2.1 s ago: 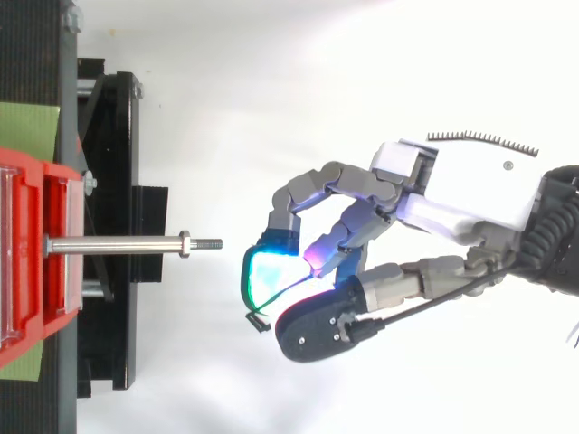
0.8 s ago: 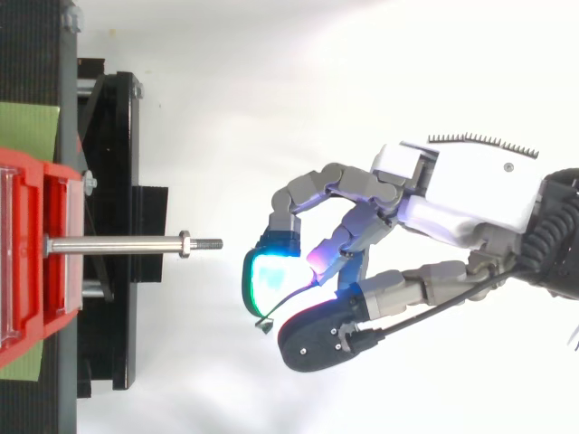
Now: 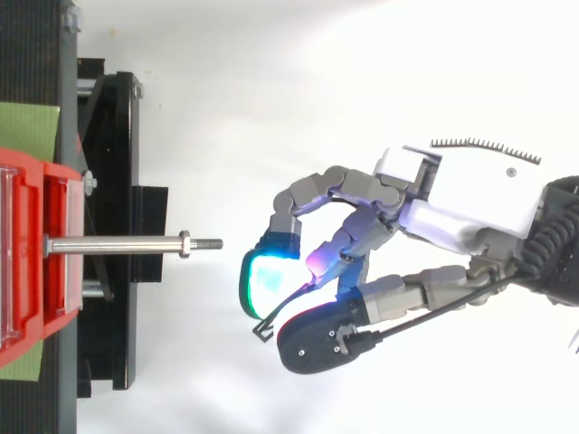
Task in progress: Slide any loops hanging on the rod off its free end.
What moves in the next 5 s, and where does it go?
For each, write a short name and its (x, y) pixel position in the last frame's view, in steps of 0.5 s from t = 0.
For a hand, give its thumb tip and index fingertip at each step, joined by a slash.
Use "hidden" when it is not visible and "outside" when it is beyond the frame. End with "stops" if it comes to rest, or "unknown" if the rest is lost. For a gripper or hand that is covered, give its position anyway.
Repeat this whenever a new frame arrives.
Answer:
black rectangular loop: (286, 310) (284, 311) (285, 310) (291, 306) (293, 299) (286, 302) (299, 312) (300, 313) (298, 309) (297, 301) (301, 301)
black rectangular loop: (288, 308) (286, 308) (287, 307) (292, 302) (295, 295) (289, 298) (298, 307) (298, 308) (296, 306) (300, 287) (304, 288)
black rectangular loop: (289, 307) (289, 307) (290, 305) (295, 299) (297, 289) (291, 295) (296, 303) (296, 306) (295, 303) (301, 278) (304, 272)
robot hand: (282, 344)/(263, 315) (280, 342)/(264, 316) (278, 334)/(268, 317) (272, 307)/(273, 317) (274, 316)/(279, 315) (284, 344)/(269, 316) (287, 348)/(268, 316) (289, 353)/(268, 318) (286, 344)/(268, 316) (277, 288)/(268, 311) (278, 295)/(271, 312)

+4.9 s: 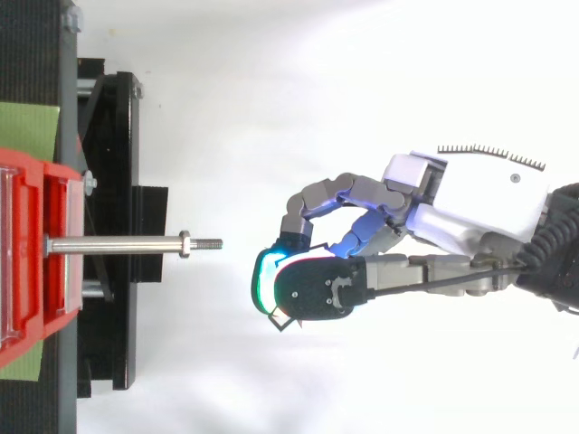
black rectangular loop: (300, 302) (306, 299) hidden hidden hidden hidden (258, 229) stops
black rectangular loop: (303, 287) (308, 291) hidden hidden hidden hidden (312, 202) (299, 177) (297, 172) stops
black rectangular loop: (304, 273) (304, 269) (311, 275) (319, 281) (331, 284) (362, 274) (377, 269) (371, 271) stops
robot hand: (278, 290)/(271, 312) (280, 316)/(271, 312) (282, 315)/(272, 310) (284, 315)/(274, 309) (291, 314)/(281, 306) (322, 316)/(309, 301) (336, 320)/(320, 299) (324, 326)/(304, 303) (320, 329)/(299, 305) stops

